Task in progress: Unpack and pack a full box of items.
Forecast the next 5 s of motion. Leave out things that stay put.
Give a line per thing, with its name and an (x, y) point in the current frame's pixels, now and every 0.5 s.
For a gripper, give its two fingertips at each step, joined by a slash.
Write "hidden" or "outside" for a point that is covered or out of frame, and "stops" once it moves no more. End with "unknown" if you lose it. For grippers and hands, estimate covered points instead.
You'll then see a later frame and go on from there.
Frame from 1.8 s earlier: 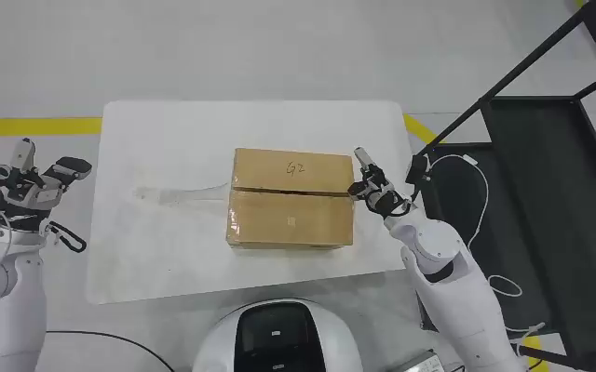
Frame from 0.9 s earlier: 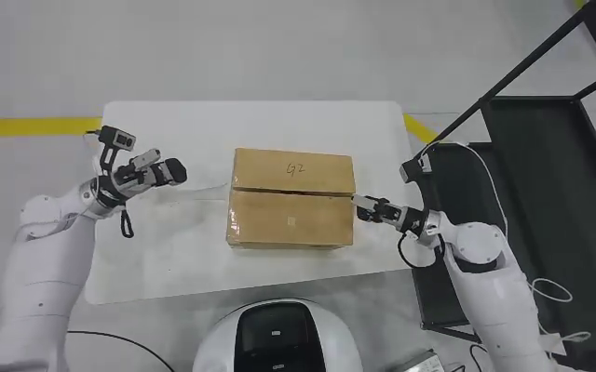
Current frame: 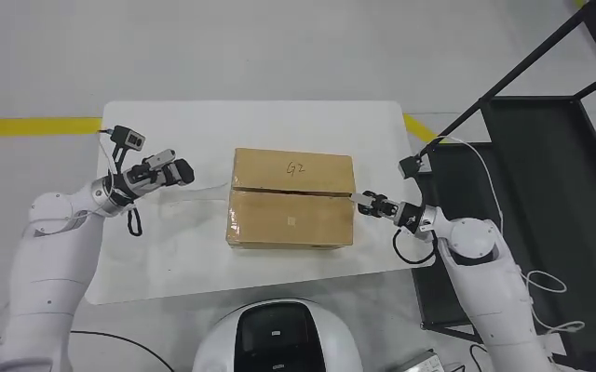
robot's left gripper: (195, 167)/(170, 153) (198, 167)/(174, 151) (196, 164)/(169, 147) (197, 163)/(170, 147) (207, 168)/(174, 148) (222, 180)/(188, 153) (234, 200)/(206, 172) (241, 186)/(216, 157) (244, 134)/(211, 103) (238, 117)/(223, 89) (234, 120)/(232, 93)
robot's right gripper: (351, 195)/(357, 199) (345, 209)/(346, 211) (360, 234)/(346, 231) (336, 293)/(331, 280) (320, 271)/(329, 266) (320, 254)/(330, 252) (334, 251)/(336, 250) (353, 240)/(350, 241) (359, 231)/(356, 236) (362, 223)/(361, 231) (362, 221)/(362, 230)

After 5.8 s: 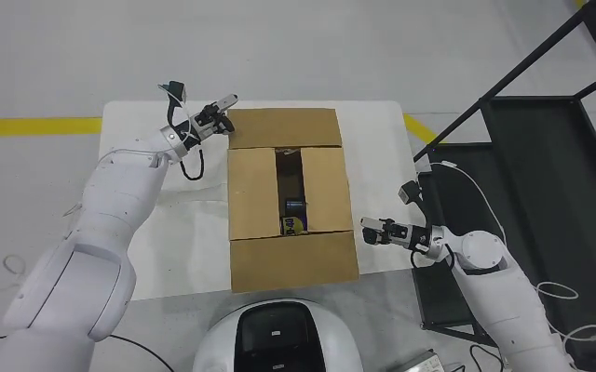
robot's left gripper: (232, 120)/(235, 96) (233, 121)/(241, 97) (227, 133)/(243, 110) (188, 104)/(186, 83) (188, 154)/(170, 140) (195, 191)/(177, 181) (197, 191)/(187, 181) (190, 179)/(178, 173) (149, 152)/(97, 157) (174, 178)/(142, 167) (188, 188)/(177, 171)
robot's right gripper: (363, 220)/(362, 229) (363, 220)/(362, 229) (361, 217)/(363, 228) (352, 202)/(359, 207) (295, 224)/(317, 221) (281, 214)/(305, 217) (274, 216)/(299, 221) (241, 220)/(263, 228) (189, 233)/(214, 242) (174, 241)/(209, 244) (248, 196)/(262, 210)

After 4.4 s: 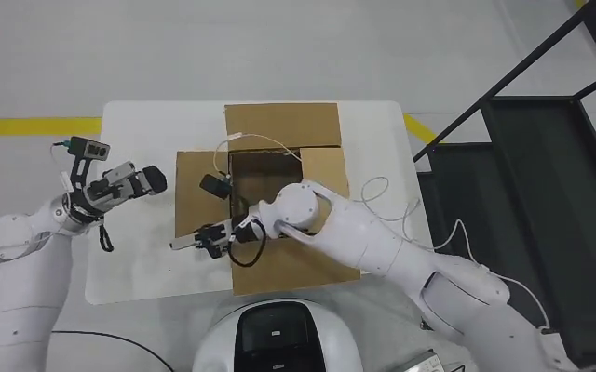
robot's left gripper: (167, 174)/(128, 167) (185, 186)/(171, 169) (207, 196)/(209, 179) (196, 177)/(199, 166) (187, 155)/(184, 159) (252, 158)/(261, 156) (269, 153)/(288, 151) (274, 156)/(296, 153) (301, 166)/(326, 159) (314, 166)/(340, 158) (341, 152)/(355, 143)
robot's right gripper: (171, 243)/(207, 247) (228, 203)/(247, 214) (297, 189)/(300, 207) (305, 191)/(306, 209) (321, 184)/(319, 204) (342, 178)/(335, 200) (348, 178)/(340, 202) (345, 184)/(337, 208) (351, 203)/(342, 226) (338, 219)/(336, 241) (327, 226)/(328, 246)

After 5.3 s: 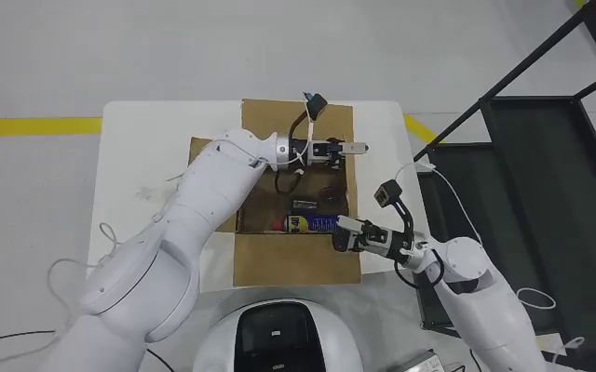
cardboard box: (296, 191) (297, 190) (297, 189) (292, 188) (284, 187) stops
WD-40 spray can: (307, 224) (308, 223) (308, 221) (304, 220) (298, 219) stops
hollow metal cylinder: (304, 206) (304, 205) (304, 204) (300, 203) (293, 201) stops
round metal bearing: (327, 195) (327, 193) (327, 191) (321, 189) (310, 185) (306, 184) (306, 184) (306, 184) (306, 184) hidden hidden
robot's left gripper: (350, 156)/(366, 147) (329, 122)/(340, 115) (280, 117)/(282, 122) (224, 131)/(227, 140) (208, 142)/(205, 148) (178, 139)/(164, 145) (181, 146)/(165, 148) stops
robot's right gripper: (341, 218)/(331, 235) (374, 201)/(356, 216) (387, 169)/(380, 187) (360, 168)/(364, 187) (342, 158)/(346, 178) (294, 177)/(322, 170) (268, 195)/(302, 178) (268, 195)/(302, 178) (268, 195)/(302, 178) (268, 195)/(302, 178) (268, 202)/(300, 172)

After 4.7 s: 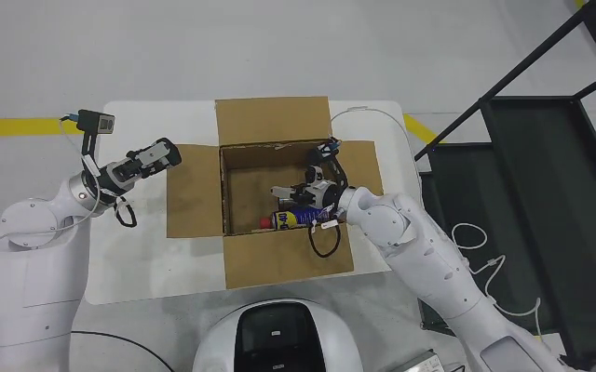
hollow metal cylinder: (291, 201) (291, 201) (291, 201) (291, 201) (291, 201) (291, 201) (291, 197) (288, 193) (283, 189) (278, 185) (279, 181)
robot's right gripper: (271, 192)/(306, 173) (269, 208)/(295, 172) (273, 206)/(298, 172) (287, 209)/(296, 163) (286, 207)/(291, 171) (285, 213)/(289, 173) (285, 213)/(290, 176) (284, 201)/(285, 189) (280, 198)/(281, 186) (269, 197)/(269, 184) (278, 193)/(280, 178)

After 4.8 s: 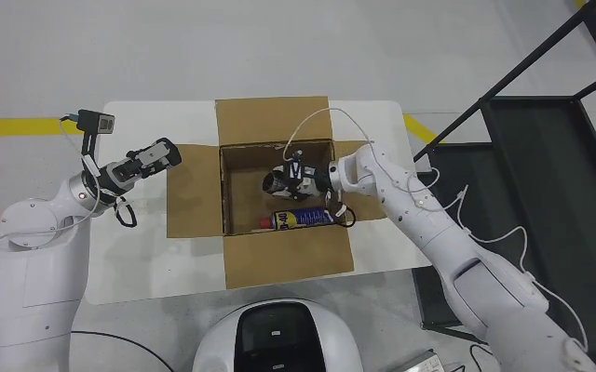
hollow metal cylinder: (276, 182) (285, 179) (285, 179) (287, 184) (289, 188) (292, 193) (292, 196) stops
robot's right gripper: (273, 196)/(273, 181) (281, 193)/(284, 178) (282, 193)/(284, 178) (284, 190)/(287, 177) (284, 197)/(286, 184) (286, 205)/(291, 175) (290, 209)/(300, 163) (290, 209)/(300, 163) (288, 210)/(298, 167) (286, 212)/(296, 175) (287, 213)/(294, 183)

